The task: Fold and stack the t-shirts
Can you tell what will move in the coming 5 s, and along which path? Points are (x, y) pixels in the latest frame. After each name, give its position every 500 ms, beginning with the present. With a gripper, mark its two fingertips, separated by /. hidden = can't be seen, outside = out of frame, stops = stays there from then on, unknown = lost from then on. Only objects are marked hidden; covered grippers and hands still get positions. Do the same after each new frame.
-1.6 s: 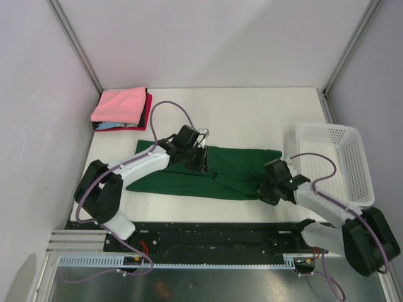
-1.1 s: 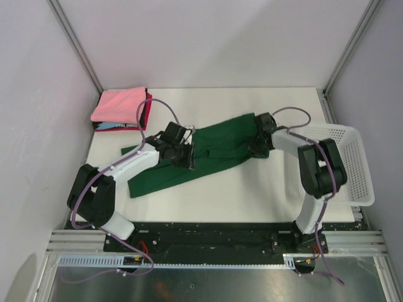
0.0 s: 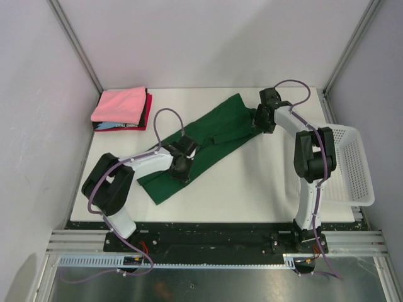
dark green t-shirt: (201, 148) (205, 152) (208, 155) (210, 155) (213, 154) (225, 150) (230, 150) stops
robot's left gripper: (182, 181)/(186, 182) (223, 193)/(226, 194) (240, 191)/(243, 192) (203, 191)/(206, 192) (199, 198)/(202, 199) (229, 193)/(232, 194) (239, 193)/(242, 194) (207, 180)/(212, 181) (188, 194)/(193, 195) stops
robot's right gripper: (256, 129)/(264, 132) (260, 124)/(268, 128) (261, 124)/(270, 128) (245, 129)/(250, 131) (247, 129)/(249, 130) (251, 118)/(255, 120) (254, 117)/(259, 119) (242, 166)/(247, 168) (252, 201)/(256, 202) (246, 208)/(250, 210) (243, 210)/(248, 211)

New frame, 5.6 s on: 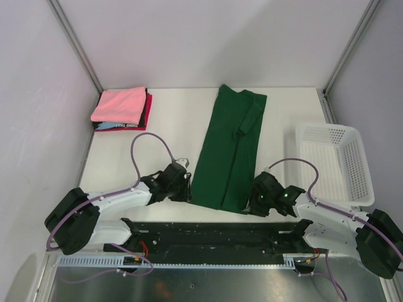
dark green t-shirt: (230, 150) (230, 150) (231, 152) (234, 154) (235, 143) (235, 136) stops
robot's left gripper: (186, 197)/(191, 197) (185, 196)/(191, 196) (193, 201)/(193, 201) (200, 200)/(200, 200) (214, 163)/(214, 163) (215, 138)/(215, 138) (213, 132)/(213, 132) (206, 127)/(217, 126) (209, 139)/(209, 139) (206, 164)/(206, 164) (206, 164)/(206, 164)
robot's right gripper: (243, 210)/(249, 212) (244, 211)/(248, 213) (250, 213)/(250, 213) (258, 215)/(258, 215) (259, 176)/(259, 176) (261, 152)/(261, 152) (261, 144)/(261, 144) (258, 135)/(264, 139) (244, 138)/(246, 138) (240, 136)/(242, 137) (243, 136)/(246, 137)

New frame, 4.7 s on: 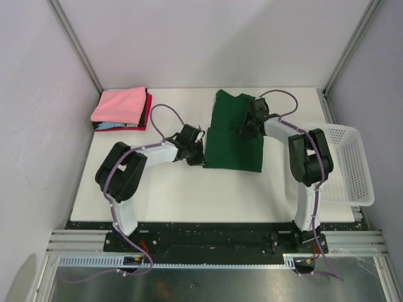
robot's right gripper: (241, 135)/(243, 136) (246, 138)/(250, 139) (258, 175)/(259, 175) (258, 166)/(260, 167) (257, 165)/(258, 166) (259, 166)/(261, 167) (261, 170)/(265, 172) (259, 171)/(262, 173) stops

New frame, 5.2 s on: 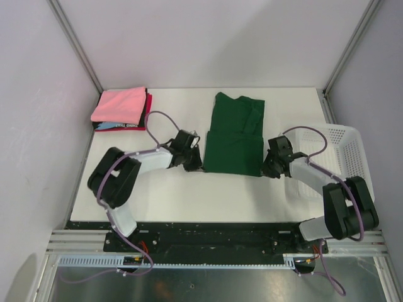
dark green t-shirt: (235, 137) (233, 151) (230, 164) (230, 158) (229, 151) (226, 149) (217, 152) (208, 153) stops
robot's left gripper: (205, 170)/(205, 170) (200, 197)/(200, 197) (197, 190)/(197, 190) (207, 139)/(207, 139) (212, 121)/(212, 121) (204, 132)/(204, 132) (190, 141)/(190, 141) (181, 139)/(182, 139) (170, 124)/(177, 120) (184, 148)/(184, 148) (184, 157)/(184, 157)
robot's right gripper: (262, 174)/(262, 174) (257, 197)/(257, 197) (260, 198)/(260, 198) (268, 151)/(268, 151) (260, 125)/(260, 125) (253, 137)/(253, 137) (248, 147)/(248, 147) (243, 132)/(248, 135) (232, 128)/(235, 129) (213, 130)/(215, 131) (211, 129)/(215, 130)

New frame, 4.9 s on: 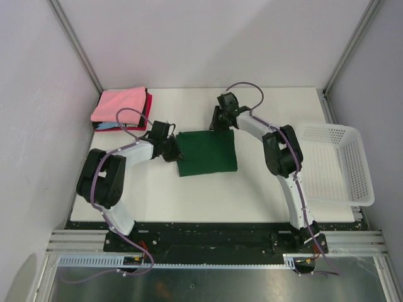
dark green t-shirt: (207, 152) (207, 152) (206, 153) (208, 155) (222, 160) stops
stack of folded shirts with pink top: (122, 109) (122, 109) (122, 109) (122, 109) (122, 109) (122, 109) (122, 109) (122, 109) (124, 111) (143, 129) (149, 133)
robot's left gripper: (184, 158)/(184, 158) (188, 133)/(188, 133) (183, 135)/(183, 135) (178, 132)/(181, 131) (150, 120)/(155, 118) (142, 132)/(148, 128) (140, 129)/(145, 125) (144, 130)/(146, 128) (145, 132)/(145, 132) (168, 150)/(168, 150) (176, 153)/(181, 151)
robot's right gripper: (211, 129)/(214, 130) (213, 121)/(218, 122) (217, 156)/(223, 158) (224, 167)/(230, 169) (243, 171)/(249, 174) (245, 170)/(251, 173) (244, 166)/(250, 170) (245, 165)/(251, 169) (245, 165)/(251, 169) (248, 167)/(255, 171) (247, 172)/(255, 175)

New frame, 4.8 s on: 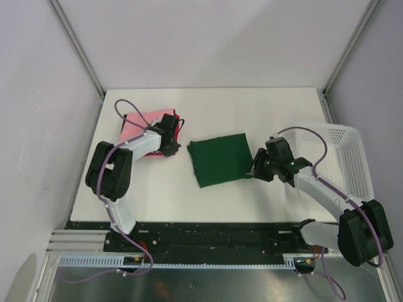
dark green t-shirt: (222, 160) (222, 160) (222, 160) (222, 160) (222, 160) (222, 160) (222, 160) (217, 166) (214, 171) stops
robot's left gripper: (175, 153)/(175, 153) (180, 143)/(187, 140) (189, 145)/(195, 142) (190, 143)/(195, 141) (191, 143)/(194, 142) (193, 143)/(193, 143) (190, 145)/(190, 145) (188, 147)/(188, 147) (189, 149)/(193, 147) (183, 141)/(193, 137) (177, 177)/(187, 174)
robot's right gripper: (247, 172)/(254, 175) (251, 170)/(259, 174) (249, 174)/(257, 177) (214, 177)/(222, 177) (197, 178)/(205, 177) (203, 179)/(204, 179) (203, 182)/(203, 182) (194, 187)/(194, 187) (178, 193)/(184, 192) (212, 145)/(223, 146) (239, 143)/(250, 147)

